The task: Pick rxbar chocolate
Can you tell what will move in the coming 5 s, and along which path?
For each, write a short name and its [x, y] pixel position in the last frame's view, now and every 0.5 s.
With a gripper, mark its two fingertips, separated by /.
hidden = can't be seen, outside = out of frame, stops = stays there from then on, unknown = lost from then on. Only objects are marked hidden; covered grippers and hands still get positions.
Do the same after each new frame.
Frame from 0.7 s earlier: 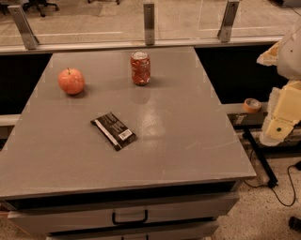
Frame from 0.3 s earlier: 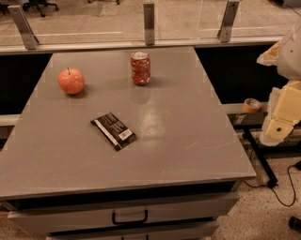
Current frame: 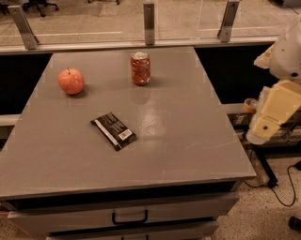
black rxbar chocolate bar: [114, 131] [114, 131] [114, 131] [114, 131] [114, 131] [114, 131] [114, 131] [113, 131] [115, 130] [121, 126] [124, 117]
robot gripper with yellow fingers: [253, 141]/[255, 63] [190, 128]/[215, 60] [167, 122]/[200, 58] [157, 123]/[192, 63] [130, 130]/[174, 81] [107, 140]/[162, 97] [98, 147]/[149, 108] [95, 151]/[140, 115] [102, 144]/[134, 119] [114, 136]/[131, 119] [118, 127]/[134, 110]

